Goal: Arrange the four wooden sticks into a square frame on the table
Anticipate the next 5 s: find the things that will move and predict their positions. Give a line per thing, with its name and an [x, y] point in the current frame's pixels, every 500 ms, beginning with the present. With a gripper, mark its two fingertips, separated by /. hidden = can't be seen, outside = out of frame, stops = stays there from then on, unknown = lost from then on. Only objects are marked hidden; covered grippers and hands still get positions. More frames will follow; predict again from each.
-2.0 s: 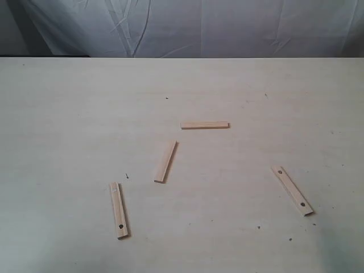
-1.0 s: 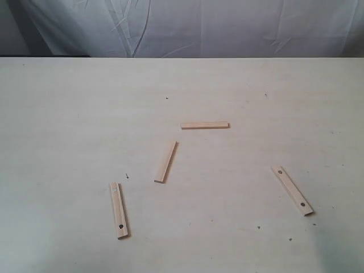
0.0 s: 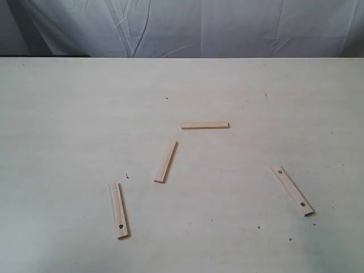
wooden stick with two dark dots: [292, 191] [292, 191] [292, 191] [292, 191] [292, 191] [292, 191] [277, 174] [251, 147] [224, 144] [227, 138] [225, 135]
robot's left gripper: outside outside outside outside outside outside [4, 132]/[5, 132] [16, 125]/[17, 125] [31, 124]/[31, 124] stops
robot's right gripper: outside outside outside [333, 162]/[333, 162] [303, 174]/[307, 174] [283, 178]/[303, 178] [286, 190]/[298, 190] [243, 142]/[254, 142] [218, 142]/[227, 142] [223, 136]/[232, 136] [221, 133]/[231, 134]

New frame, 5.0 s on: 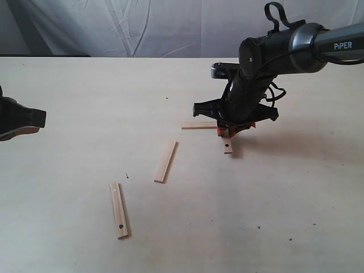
plain wooden stick: [166, 162] [166, 162] [166, 162] [166, 162] [166, 162] [166, 162] [166, 162] [166, 162] [180, 145] [193, 134] [192, 142]
robot's left gripper: [33, 124]/[33, 124] [33, 124]/[33, 124] [59, 140]/[59, 140] [109, 158]/[109, 158] [162, 136]/[172, 139] [156, 156]/[177, 166] [153, 156]/[174, 165] [158, 162]/[168, 166] [183, 136]/[194, 137] [188, 143]/[198, 141] [189, 145]/[199, 142]
robot's right gripper: [221, 133]/[231, 134] [218, 133]/[234, 134] [260, 110]/[261, 110] [320, 119]/[320, 119] [295, 108]/[295, 108] [289, 103]/[289, 103] [289, 103]/[289, 103] [288, 100]/[288, 100] [288, 96]/[288, 96] stops

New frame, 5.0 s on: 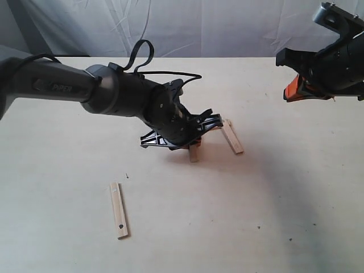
wooden stick with two dark dots: [119, 210] [119, 210] [119, 210] [119, 210] [125, 201] [142, 178] [158, 154] [206, 133] [226, 119] [219, 137] [216, 146]
robot's left gripper: [189, 145]/[199, 142] [176, 130]/[193, 126] [83, 62]/[83, 62] [21, 79]/[21, 79] [25, 114]/[25, 114] [29, 116]/[29, 116] [30, 115]/[30, 115] [79, 131]/[79, 131] [81, 133]/[82, 133] [83, 125]/[83, 125] [84, 121]/[84, 121]
robot's right gripper: [286, 96]/[286, 96] [286, 97]/[286, 97] [229, 124]/[229, 124] [148, 182]/[148, 182] [103, 196]/[114, 191] [109, 213]/[131, 204] [134, 174]/[146, 169] [212, 138]/[218, 129] [225, 123]/[228, 114] [217, 143]/[217, 134] [216, 148]/[214, 139]

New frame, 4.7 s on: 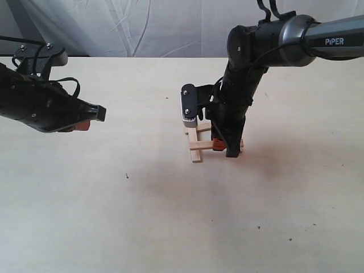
robot's left gripper: [83, 124]/[84, 124] [84, 121]/[84, 121] [84, 121]/[84, 121] [84, 127]/[85, 127] [102, 143]/[102, 143] [79, 118]/[79, 118] outside outside stops
robot's right gripper: [217, 149]/[216, 140] [216, 149]/[214, 137] [217, 142]/[217, 129] [226, 138]/[226, 137] [279, 134]/[279, 134] [361, 114]/[361, 114] outside outside outside outside outside

